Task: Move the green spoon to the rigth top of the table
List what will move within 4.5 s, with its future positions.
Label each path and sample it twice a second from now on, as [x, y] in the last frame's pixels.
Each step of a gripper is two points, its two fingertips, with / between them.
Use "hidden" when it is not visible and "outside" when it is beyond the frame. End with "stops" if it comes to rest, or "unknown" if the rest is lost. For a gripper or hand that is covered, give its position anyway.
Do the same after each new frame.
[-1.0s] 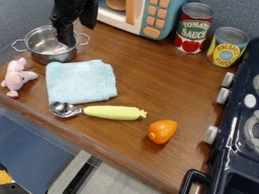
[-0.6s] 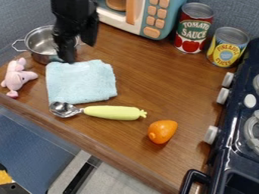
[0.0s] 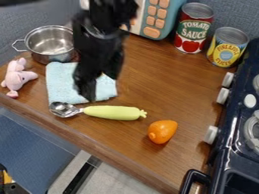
spoon with green handle: [98, 112] [99, 112] [100, 112] [95, 108] [107, 81] [168, 67] [186, 72] [193, 76] stops
black robot gripper: [90, 100]/[113, 79] [97, 117]/[119, 97] [100, 121]/[115, 106] [96, 119]/[108, 106] [108, 94]/[119, 80] [162, 75]/[180, 69] [177, 78]/[195, 77] [184, 83]/[201, 85] [179, 80]/[204, 86] [175, 77]/[208, 85]

